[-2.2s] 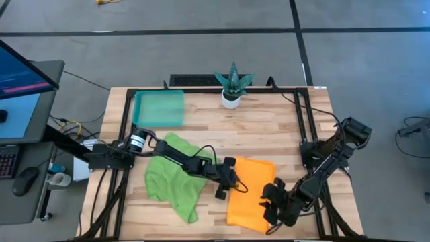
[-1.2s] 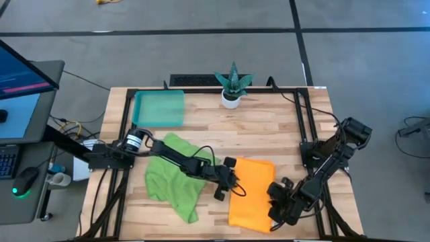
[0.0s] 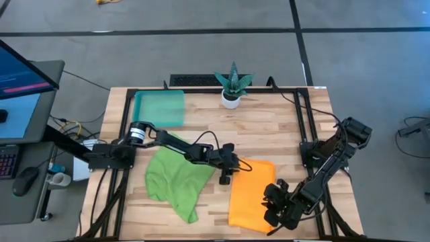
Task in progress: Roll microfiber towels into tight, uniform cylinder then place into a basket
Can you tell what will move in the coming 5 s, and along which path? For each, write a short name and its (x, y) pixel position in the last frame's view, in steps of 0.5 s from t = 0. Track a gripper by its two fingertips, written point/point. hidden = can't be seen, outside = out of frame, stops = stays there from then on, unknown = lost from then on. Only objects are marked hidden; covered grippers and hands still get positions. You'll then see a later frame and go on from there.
orange microfiber towel: (252, 194) (249, 179) (248, 170) stops
robot's left gripper: (240, 166)/(239, 171) (236, 153)/(236, 157) (234, 141)/(236, 145) (234, 151)/(233, 156) (222, 174)/(221, 180) (217, 186)/(214, 192) (224, 193)/(220, 200) (230, 190)/(226, 197) (231, 188)/(227, 194) (231, 186)/(227, 192) (230, 189)/(230, 190)
robot's right gripper: (261, 204)/(263, 200) (262, 204)/(263, 200) (262, 204)/(263, 200) (258, 200)/(260, 195) (253, 191)/(255, 185) (259, 196)/(260, 189) (261, 202)/(262, 191) (261, 206)/(263, 196) (262, 203)/(263, 193) (263, 195)/(263, 193) (264, 196)/(264, 196)

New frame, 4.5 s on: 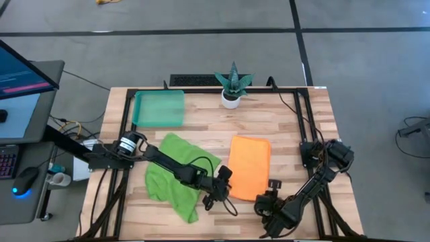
orange microfiber towel: (248, 169) (248, 170) (249, 172) (248, 179) (246, 181) (246, 179) (248, 176) (249, 174) (251, 175) stops
robot's left gripper: (231, 186)/(227, 192) (230, 189)/(230, 190) (226, 189)/(226, 189) (220, 191)/(220, 191) (215, 189)/(215, 189) (227, 169)/(227, 169) (233, 157)/(233, 157) (232, 155)/(232, 155) (228, 153)/(227, 156) (238, 169)/(236, 172) (239, 173)/(237, 176)
robot's right gripper: (263, 195)/(263, 193) (264, 196)/(264, 196) (261, 203)/(261, 202) (255, 216)/(255, 215) (252, 219)/(252, 218) (265, 196)/(265, 195) (268, 186)/(268, 186) (266, 182)/(266, 181) (269, 181)/(269, 181) (268, 183)/(270, 179) (272, 181)/(277, 176)

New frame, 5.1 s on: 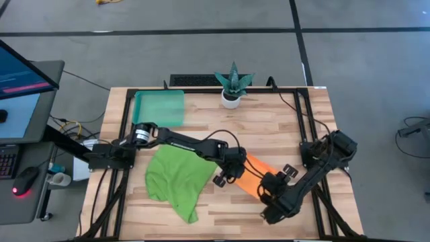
orange microfiber towel: (255, 176) (255, 176) (255, 176) (252, 176) (251, 175) (250, 175) (251, 175) (250, 173) (249, 167) (247, 161) (247, 161)
robot's left gripper: (238, 175)/(236, 177) (232, 183)/(230, 185) (234, 174)/(232, 177) (236, 167)/(235, 170) (230, 169)/(230, 172) (229, 168)/(228, 171) (207, 161)/(207, 164) (203, 170)/(202, 173) (203, 170)/(203, 173) (211, 170)/(211, 173) (225, 165)/(225, 168)
robot's right gripper: (272, 180)/(276, 174) (264, 177)/(267, 172) (258, 171)/(261, 166) (255, 150)/(259, 146) (253, 156)/(257, 151) (249, 160)/(253, 156) (243, 158)/(246, 154) (241, 160)/(243, 157) (241, 147)/(243, 145) (242, 141)/(244, 139) (248, 142)/(250, 140)

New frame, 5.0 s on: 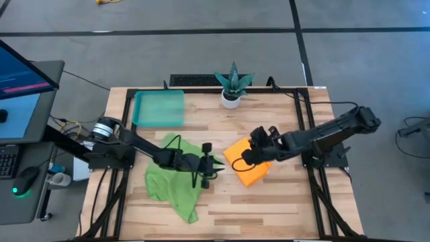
orange microfiber towel: (247, 161) (247, 161) (247, 161) (242, 168) (233, 175) stops
robot's left gripper: (225, 165)/(225, 168) (240, 168)/(240, 172) (246, 171)/(245, 174) (236, 180)/(235, 183) (222, 186)/(220, 188) (211, 193)/(209, 196) (216, 189)/(215, 192) (217, 190)/(216, 193) (216, 191)/(214, 194) (216, 189)/(215, 192) (215, 184)/(214, 187)
robot's right gripper: (248, 142)/(250, 140) (248, 142)/(250, 140) (248, 142)/(250, 140) (248, 142)/(250, 140) (248, 142)/(250, 140) (246, 155)/(248, 153) (238, 183)/(239, 181) (237, 192)/(237, 190) (240, 195)/(240, 193) (244, 194)/(245, 192) (243, 191)/(243, 189)

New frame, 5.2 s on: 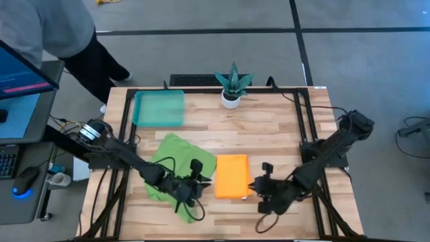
orange microfiber towel: (233, 177) (233, 177) (233, 177) (233, 177) (233, 177) (233, 177) (233, 176) (234, 180) (236, 186) (235, 191) (231, 192)
robot's left gripper: (212, 180)/(211, 184) (210, 178)/(210, 181) (209, 181)/(208, 189) (213, 189)/(210, 197) (222, 195)/(219, 203) (222, 195)/(220, 203) (222, 190)/(220, 198) (221, 189)/(219, 197) (220, 196)/(220, 197) (217, 212)/(217, 213) (214, 211)/(214, 212)
robot's right gripper: (249, 187)/(249, 184) (257, 186)/(257, 183) (249, 196)/(250, 194) (246, 203)/(246, 200) (245, 205)/(244, 196) (244, 203)/(243, 194) (244, 203)/(243, 194) (242, 196)/(242, 189) (244, 197)/(244, 196) (245, 212)/(245, 211) (242, 208)/(242, 208)

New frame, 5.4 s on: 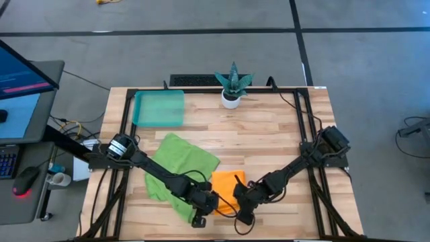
orange microfiber towel: (228, 192) (228, 191) (228, 190) (229, 187) (231, 184) stops
robot's left gripper: (211, 210)/(210, 213) (208, 218)/(207, 221) (216, 214)/(215, 216) (220, 203)/(219, 204) (217, 200)/(217, 200) (217, 207)/(217, 208) (217, 195)/(217, 195) stops
robot's right gripper: (240, 208)/(240, 207) (238, 206)/(238, 205) (238, 206)/(238, 205) (238, 206)/(238, 205) (238, 204)/(239, 203) (239, 204)/(239, 203) (239, 204)/(239, 203) (238, 205)/(240, 202) (238, 207)/(241, 201) (242, 203)/(244, 197) (236, 211)/(237, 206)

